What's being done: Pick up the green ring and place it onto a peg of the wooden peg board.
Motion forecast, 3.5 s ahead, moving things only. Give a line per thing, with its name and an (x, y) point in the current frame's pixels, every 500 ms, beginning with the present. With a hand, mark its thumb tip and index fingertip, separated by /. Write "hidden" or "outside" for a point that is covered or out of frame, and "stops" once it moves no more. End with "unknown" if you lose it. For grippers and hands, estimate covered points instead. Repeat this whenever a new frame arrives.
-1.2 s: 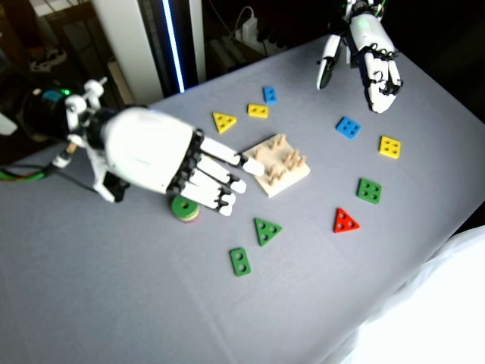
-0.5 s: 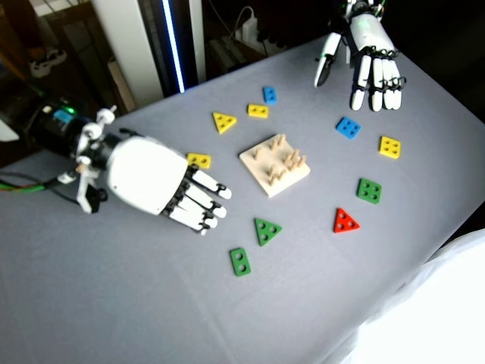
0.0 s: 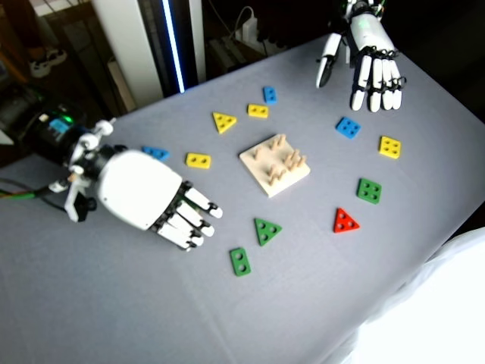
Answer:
left robot hand: (165, 191)/(219, 214) (171, 197)/(215, 215) (178, 200)/(206, 214) (218, 166)/(248, 170) (239, 153)/(268, 154) (256, 145)/(283, 144) (256, 145)/(289, 147) (259, 132)/(301, 134)

